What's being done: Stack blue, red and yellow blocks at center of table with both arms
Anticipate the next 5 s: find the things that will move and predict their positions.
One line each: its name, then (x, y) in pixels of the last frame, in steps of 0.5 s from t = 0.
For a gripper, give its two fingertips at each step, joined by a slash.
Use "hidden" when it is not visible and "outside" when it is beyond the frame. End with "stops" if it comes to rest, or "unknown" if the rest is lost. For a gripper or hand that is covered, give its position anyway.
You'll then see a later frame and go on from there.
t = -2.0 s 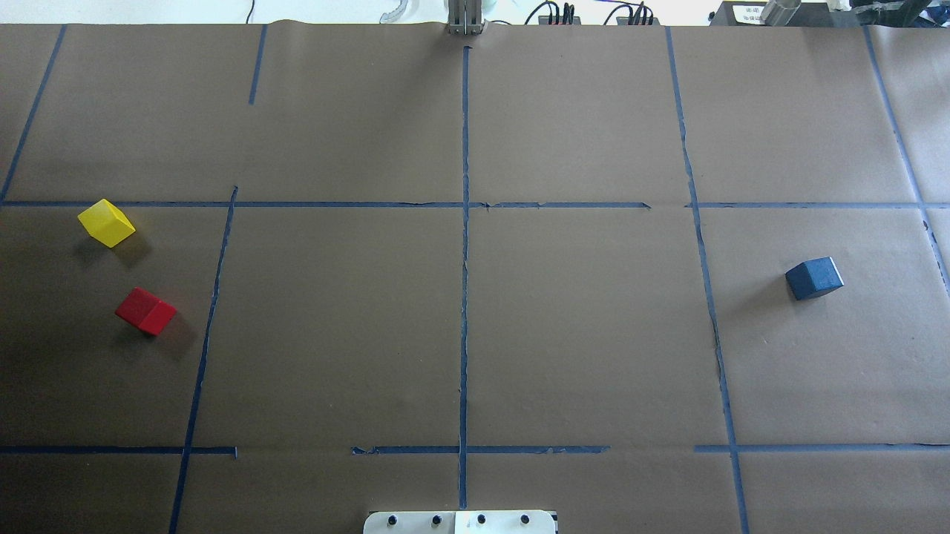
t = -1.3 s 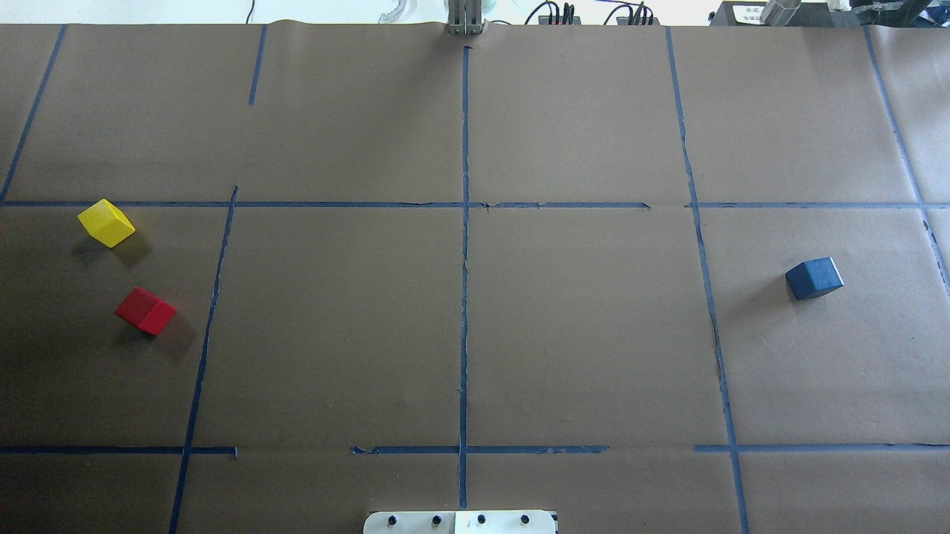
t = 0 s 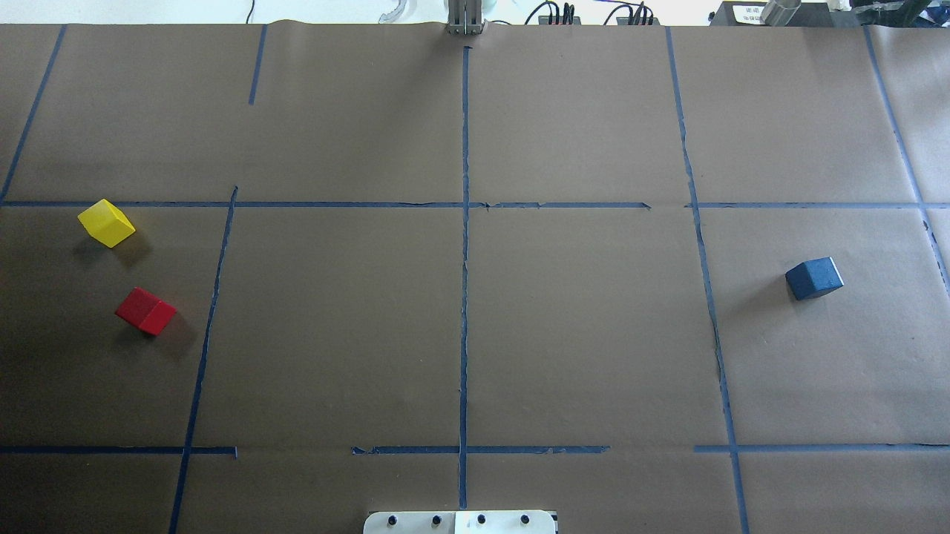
blue block: (813, 279) (813, 279) (813, 279) (813, 279) (810, 277) (721, 271) (592, 263) (497, 277) (477, 286) (467, 290) (465, 291)
robot's right gripper: outside (864, 278)/(912, 261) (820, 279)/(867, 264) (801, 289)/(847, 274) (797, 285)/(829, 275) (749, 259)/(776, 252) (579, 261)/(609, 260) (477, 272)/(510, 275) (459, 281)/(490, 285) (452, 290)/(484, 292) (442, 288)/(492, 289)

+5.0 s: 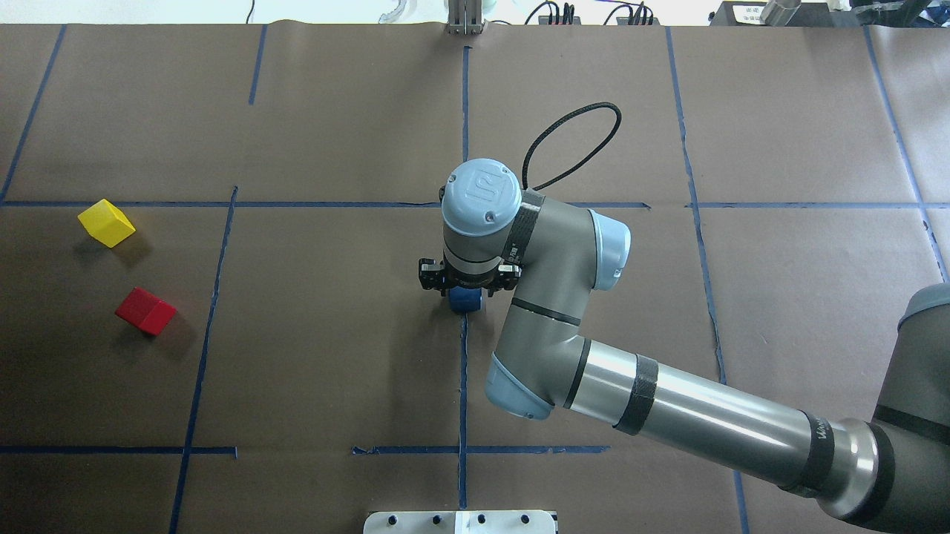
red block: (145, 311) (145, 311) (145, 311) (145, 311) (145, 311) (145, 311) (145, 311) (151, 310) (211, 276) (313, 263) (407, 267)
robot's left gripper: outside outside outside/(31, 276) (84, 274)/(119, 308) (112, 288)/(149, 319) (119, 300)/(157, 329) (123, 301)/(161, 328) (137, 304)/(162, 322) (202, 270)/(227, 284) (314, 260)/(346, 267) (405, 267)/(440, 268)
robot's right gripper: (442, 288)/(492, 289) (457, 241)/(516, 246) (583, 216)/(643, 218) (620, 225)/(678, 222) (622, 227)/(680, 223) (622, 227)/(680, 223) (622, 227)/(680, 223) (623, 226)/(681, 222) (632, 219)/(691, 217) (677, 205)/(734, 202) (710, 202)/(767, 198)

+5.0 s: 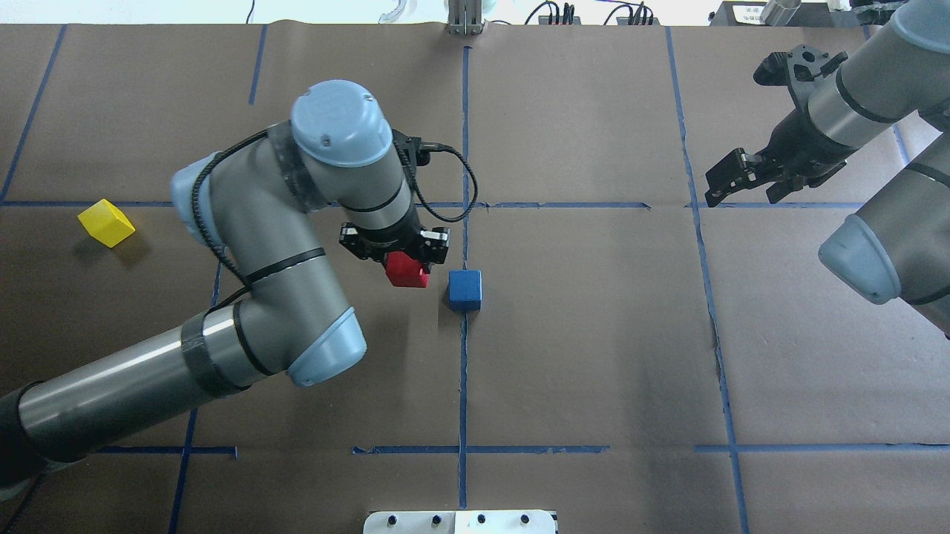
red block: (407, 267) (457, 279) stops
robot's left gripper: (405, 267)/(440, 268) (441, 280)/(475, 279) (446, 280)/(480, 279) (446, 281)/(480, 281) (447, 281)/(481, 280) (447, 282)/(482, 282) (444, 283)/(488, 284) (443, 265)/(504, 264) (330, 222)/(393, 230) (158, 183)/(210, 212) (86, 184)/(124, 216)

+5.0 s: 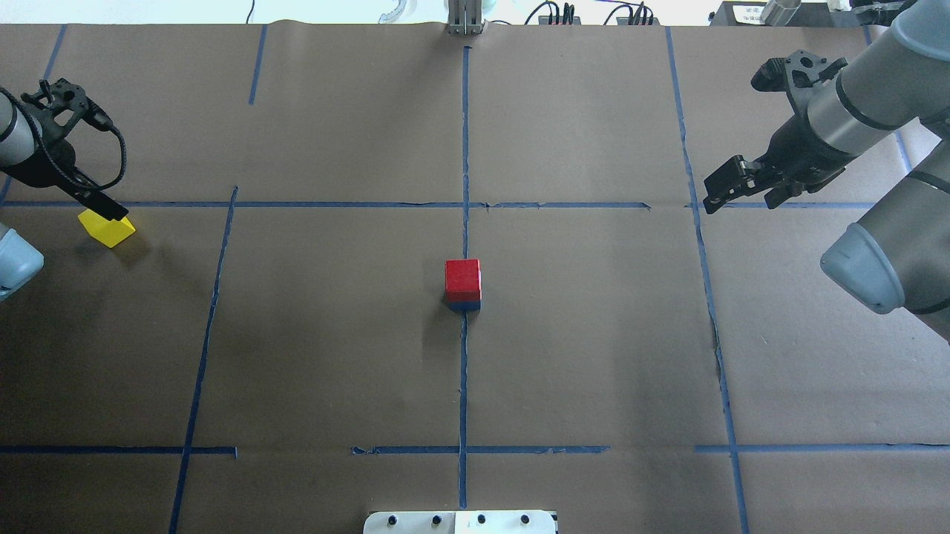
yellow block: (105, 223) (105, 223) (105, 223) (108, 223) (176, 231) (275, 242) (371, 262) (440, 287) (471, 286) (475, 277) (473, 273)
robot's left gripper: (86, 184)/(124, 216) (80, 196)/(115, 226) (83, 202)/(118, 232) (92, 212)/(125, 241) (117, 214)/(139, 234) (225, 212)/(253, 218) (364, 261)/(399, 260) (427, 291)/(464, 290) (452, 282)/(489, 281) (457, 273)/(494, 272) (453, 269)/(489, 268)
robot's right gripper: (708, 208)/(764, 203) (707, 212)/(764, 207) (706, 214)/(762, 209) (704, 215)/(760, 210) (703, 216)/(759, 211) (703, 217)/(759, 211) (707, 216)/(763, 210) (740, 214)/(796, 205) (755, 211)/(811, 204) stops

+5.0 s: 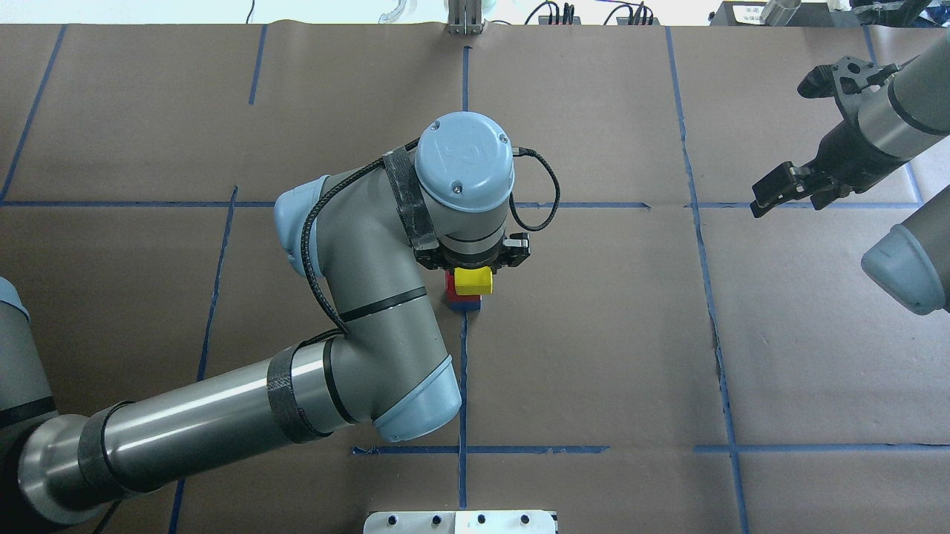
robot's left gripper: (453, 269)/(489, 268) (450, 268)/(486, 267) (447, 265)/(483, 264) (443, 262)/(479, 261) (444, 262)/(480, 261) (444, 263)/(480, 262) (444, 263)/(480, 262) (445, 263)/(482, 262) (434, 259)/(496, 256) (382, 235)/(448, 232) (213, 201)/(277, 215)
robot's right gripper: (755, 212)/(812, 205) (756, 213)/(812, 205) (757, 213)/(813, 206) (757, 213)/(813, 206) (756, 213)/(812, 206) (757, 214)/(813, 206) (756, 214)/(812, 207) (757, 214)/(813, 206) (757, 214)/(813, 206) (763, 206)/(819, 199) (826, 182)/(882, 173)

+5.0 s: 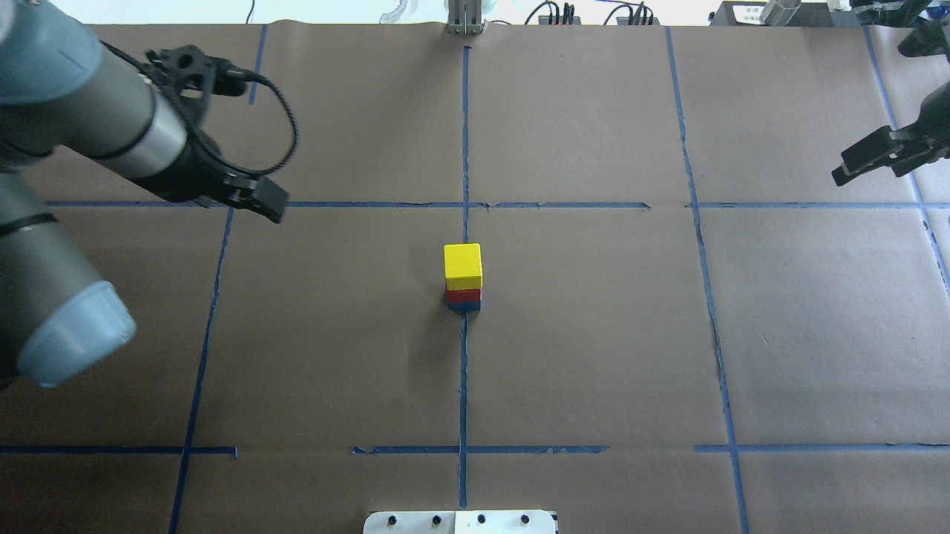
robot's left gripper: (213, 201)/(277, 215) outside/(45, 189) outside outside outside outside outside outside outside outside outside
robot's right gripper: (826, 182)/(882, 173) (932, 183)/outside outside outside outside outside outside outside outside outside outside

